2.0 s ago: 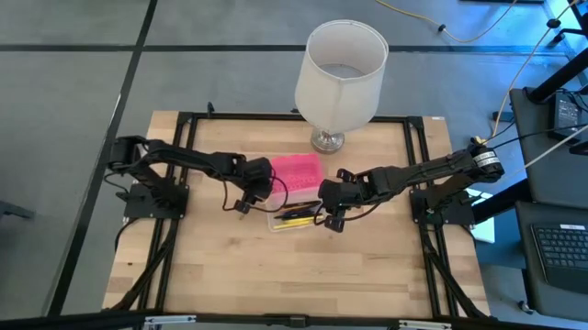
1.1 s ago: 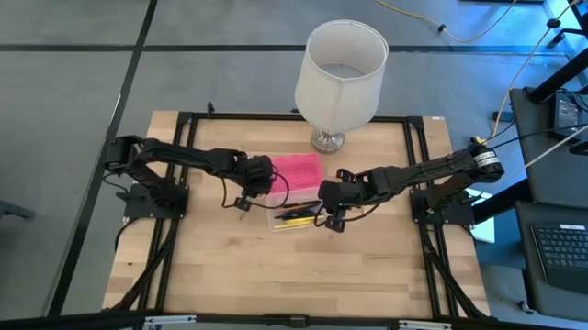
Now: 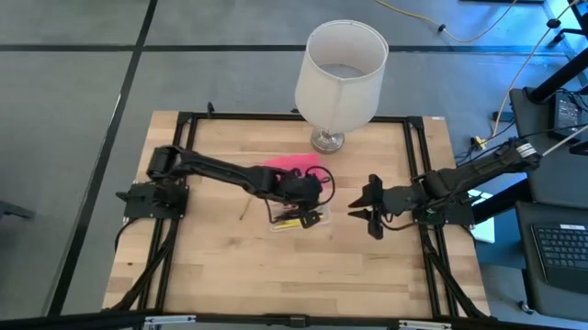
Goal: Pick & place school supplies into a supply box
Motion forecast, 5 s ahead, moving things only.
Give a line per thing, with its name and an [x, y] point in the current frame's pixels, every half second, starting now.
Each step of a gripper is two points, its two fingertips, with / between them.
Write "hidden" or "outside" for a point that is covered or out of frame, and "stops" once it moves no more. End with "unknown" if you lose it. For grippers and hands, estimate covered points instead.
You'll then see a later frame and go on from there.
robot's left gripper: [314, 198]/[316, 201] [312, 202]/[314, 205] [302, 203]/[304, 208] [300, 201]/[303, 209] [258, 190]/[263, 198] [234, 204]/[241, 208] [239, 215]/[246, 219] [237, 218]/[243, 221] [239, 217]/[241, 218] [239, 217]/[239, 217] [227, 211]/[227, 211]
robot's right gripper: [349, 214]/[349, 208] [349, 214]/[350, 208] [349, 214]/[350, 208] [349, 214]/[350, 208] [349, 213]/[349, 207] [347, 203]/[349, 196] stops

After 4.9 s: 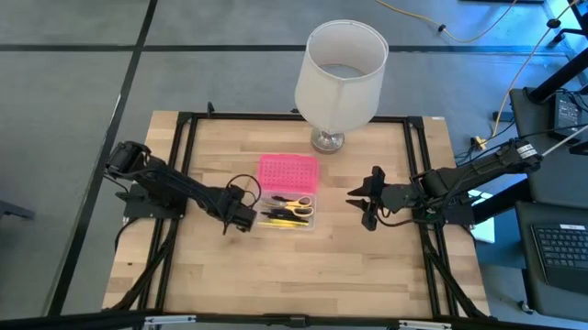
wooden pencil: hidden hidden [270, 207] [277, 206] [283, 204] [283, 204] [284, 202] [285, 202] [285, 202] [285, 202] [286, 209]
robot's left gripper: [230, 212]/[230, 212] [225, 198]/[225, 198] [261, 205]/[261, 206] [261, 206]/[261, 206] [261, 202]/[261, 203] [261, 202]/[261, 205] [265, 217]/[264, 221] [268, 218]/[267, 228] [264, 221]/[264, 230] [263, 226]/[263, 230] [263, 234]/[263, 235]
robot's right gripper: [347, 201]/[348, 195] [347, 201]/[348, 195] [346, 201]/[348, 195] [344, 200]/[346, 194] [337, 203]/[338, 197] [331, 206]/[333, 200] [331, 206]/[333, 200] [331, 206]/[333, 200] [331, 206]/[333, 200] [331, 205]/[333, 199] [336, 192]/[340, 190]

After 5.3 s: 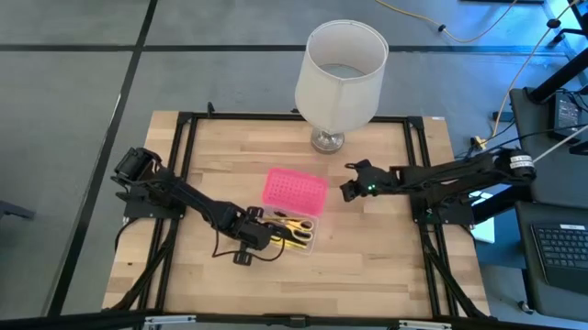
clear supply box with pink lid: [290, 209] [297, 213] [297, 213] [296, 214] [296, 215] [295, 217] [295, 220] stops
robot's left gripper: [259, 242]/[259, 242] [266, 243]/[266, 243] [266, 243]/[266, 243] [268, 243]/[268, 244] [267, 245]/[266, 245] [266, 246]/[266, 246] [268, 243]/[268, 243] [271, 241]/[271, 241] [275, 238]/[275, 242] [276, 241]/[275, 247] [277, 236]/[276, 242]
robot's right gripper: [339, 188]/[343, 186] [342, 178]/[346, 176] [334, 183]/[338, 182] [328, 185]/[331, 184] [326, 186]/[329, 185] [323, 188]/[325, 187] [319, 194]/[320, 192] [314, 200]/[315, 198] stops

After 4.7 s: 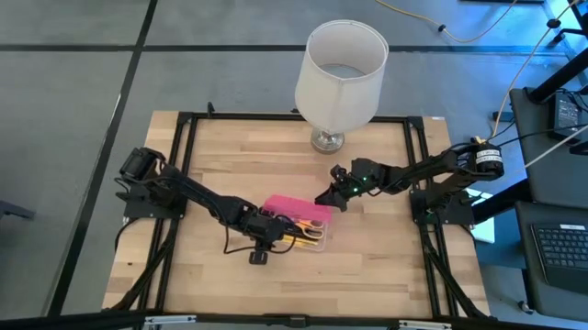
robot's left gripper: [276, 240]/[275, 247] [276, 238]/[275, 244] [272, 245]/[271, 250] [266, 256]/[266, 261] [275, 234]/[274, 239] [281, 226]/[280, 227] [279, 230]/[279, 230] [280, 232]/[280, 232] [271, 205]/[271, 205] [246, 180]/[246, 181] [239, 181]/[239, 182]
robot's right gripper: [315, 203]/[315, 201] [315, 203]/[315, 200] [315, 203]/[315, 200] [315, 203]/[315, 200] [309, 217]/[310, 211] [311, 228]/[312, 223] [311, 233]/[312, 227] [309, 225]/[310, 219] [340, 219]/[339, 212] [362, 211]/[360, 205] [373, 204]/[371, 198]

